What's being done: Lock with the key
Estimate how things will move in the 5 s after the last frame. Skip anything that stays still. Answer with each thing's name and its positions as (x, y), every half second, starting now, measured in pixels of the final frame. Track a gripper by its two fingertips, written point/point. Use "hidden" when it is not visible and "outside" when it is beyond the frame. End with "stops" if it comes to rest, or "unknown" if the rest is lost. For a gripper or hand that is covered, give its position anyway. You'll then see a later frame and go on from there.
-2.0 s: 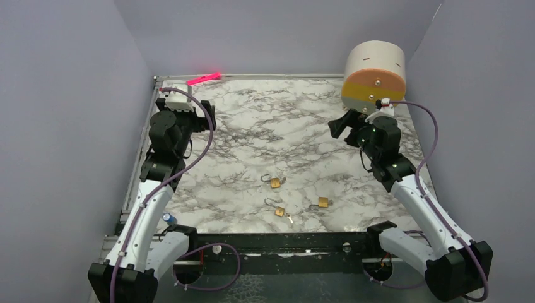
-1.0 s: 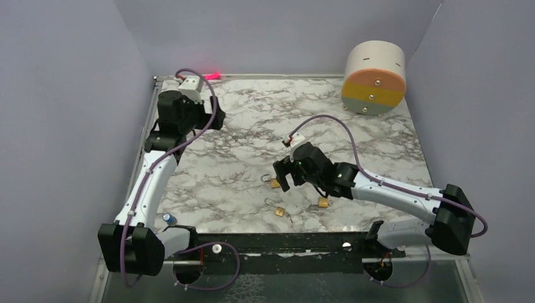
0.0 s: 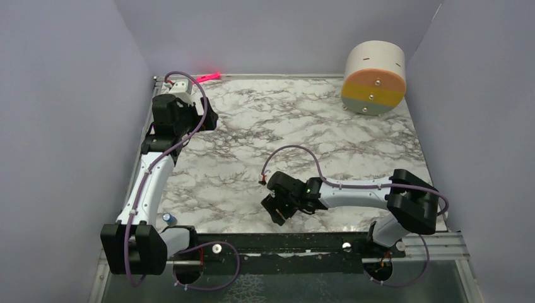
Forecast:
long-shackle brass padlock: (277, 208) hidden hidden (271, 163) (272, 163) (272, 163) (272, 165) (274, 164) (276, 151) (277, 132) (278, 127)
robot's left gripper: (194, 116)/(217, 115) (194, 115)/(217, 115) (205, 114)/(226, 116) (253, 130)/(257, 146) (261, 146)/(259, 162) (266, 151)/(263, 165) (266, 159)/(266, 159) (266, 157)/(266, 157) (269, 144)/(269, 144) (268, 127)/(268, 127) (267, 121)/(267, 121)
robot's right gripper: (274, 220)/(285, 207) (276, 218)/(282, 210) (276, 198)/(281, 192) (277, 171)/(279, 166) (278, 173)/(280, 168) (278, 172)/(279, 168) (278, 172)/(279, 167) (278, 168)/(281, 160) (283, 152)/(292, 138) (297, 135)/(302, 125) (282, 147)/(284, 130)

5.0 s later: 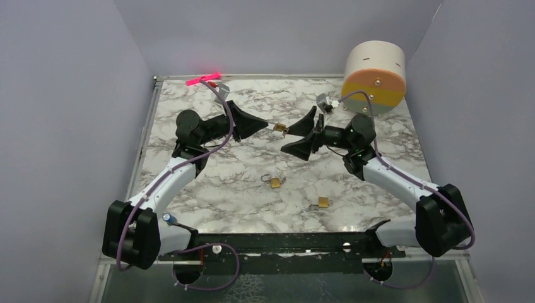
long-shackle brass padlock: (278, 127) (278, 129) (277, 131) (276, 132) (275, 133) (273, 136) (271, 135) (270, 134) (268, 132) stops
robot's right gripper: (282, 146)/(284, 130) (278, 140)/(281, 124) (274, 136)/(276, 126) (274, 136)/(275, 132) (273, 136)/(273, 134) (271, 137)/(270, 136) (269, 136)/(268, 135) (267, 132)/(266, 132) (265, 129)/(265, 129) stops

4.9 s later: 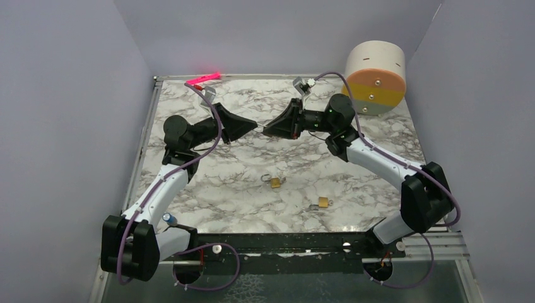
long-shackle brass padlock: (265, 130) (263, 129) (264, 128) (266, 127) (265, 129) (264, 132) (263, 134) (258, 127) stops
small silver keys: hidden (270, 137) (269, 137) hidden hidden (274, 141) (275, 142) (268, 132) (266, 125) (267, 126) hidden
robot's left gripper: (258, 124)/(258, 124) (256, 123)/(256, 123) (257, 122)/(257, 122) (261, 122)/(261, 122) (260, 121)/(260, 121) (255, 125)/(255, 125) (254, 128)/(254, 128) (245, 120)/(245, 120) stops
robot's right gripper: (263, 130)/(263, 129) (260, 129)/(260, 128) (260, 128)/(259, 127) (262, 127)/(262, 126) (262, 127)/(262, 125) (262, 131)/(261, 130) (263, 133)/(263, 132) (275, 131)/(275, 121) (265, 134)/(263, 122) (259, 133)/(255, 120) (255, 129)/(254, 124)

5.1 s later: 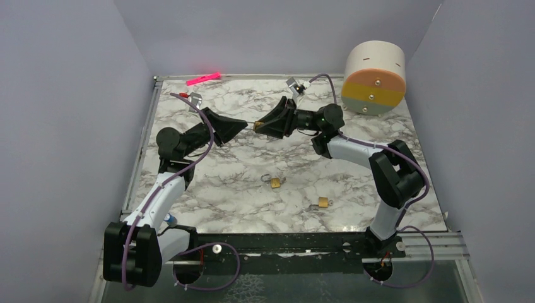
long-shackle brass padlock: (257, 126) (256, 127) (260, 136) (261, 139) (262, 142) (261, 141) (260, 139) (259, 136) (261, 136) (267, 141) (265, 139)
robot's left gripper: (246, 121)/(246, 121) (247, 124)/(247, 124) (251, 133)/(251, 136) (250, 135)/(252, 140) (249, 134)/(253, 145) (250, 136)/(252, 141) (251, 138)/(251, 138) stops
robot's right gripper: (255, 130)/(254, 125) (255, 130)/(254, 128) (260, 138)/(260, 136) (263, 143)/(263, 141) (263, 144)/(263, 143) (263, 142)/(263, 140) (262, 140)/(263, 137) (262, 136)/(262, 136) (263, 136)/(263, 135) (263, 138)/(264, 132) (273, 140)/(274, 133)

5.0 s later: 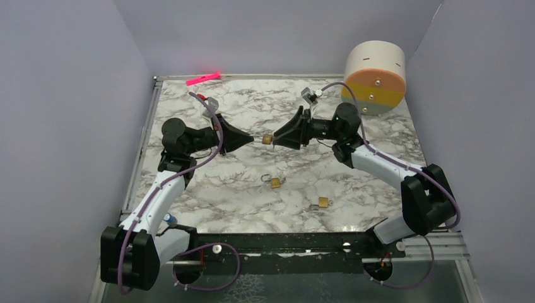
long-shackle brass padlock: (265, 139) (265, 138) (265, 137) (263, 136) (251, 126) (240, 120) (232, 123) (236, 138) (250, 143) (255, 145) (260, 147)
small silver keys: (274, 143) (275, 140) (275, 139) (277, 143) (281, 149) (286, 145) (289, 132) (291, 141) (291, 147) hidden hidden
robot's left gripper: (254, 137)/(254, 137) (253, 136)/(253, 136) (253, 134)/(253, 134) (253, 135)/(253, 135) (244, 128)/(244, 128) (233, 117)/(233, 117) (227, 121)/(227, 121) (232, 141)/(232, 141) (244, 141)/(244, 141) (256, 140)/(257, 140) (246, 143)/(263, 141)
robot's right gripper: (274, 140)/(274, 133) (276, 140)/(276, 134) (275, 140)/(274, 134) (273, 138)/(273, 138) (276, 139)/(276, 139) (288, 154)/(288, 154) (293, 128)/(293, 128) (297, 142)/(298, 143) (293, 146)/(294, 147) (282, 149)/(291, 148) (269, 170)/(281, 161)

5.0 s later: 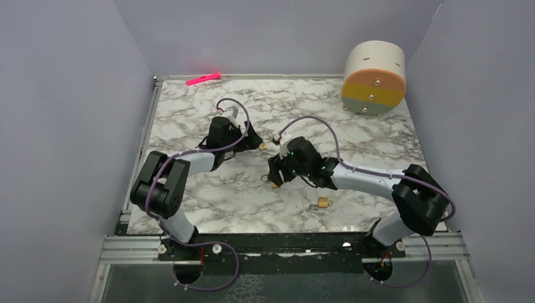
short-shackle brass padlock: (273, 182) (273, 182) (272, 182) (271, 188) (273, 201) (273, 201) (273, 201) (271, 201) (275, 186) (282, 155) (279, 137)
robot's left gripper: (244, 142)/(262, 140) (233, 131)/(253, 128) (232, 131)/(252, 127) (234, 129)/(253, 127) (235, 126)/(252, 128) (235, 129)/(252, 130) (234, 129)/(252, 130) (235, 130)/(252, 131) (235, 128)/(252, 131) (266, 140)/(271, 150) (260, 126)/(271, 144)
robot's right gripper: (269, 176)/(281, 167) (272, 183)/(284, 175) (269, 185)/(278, 177) (272, 178)/(273, 177) (271, 185)/(283, 175) (270, 205)/(281, 195) (272, 205)/(284, 195) (273, 204)/(280, 198) (274, 201)/(280, 196) (286, 152)/(294, 149) (281, 141)/(288, 137)

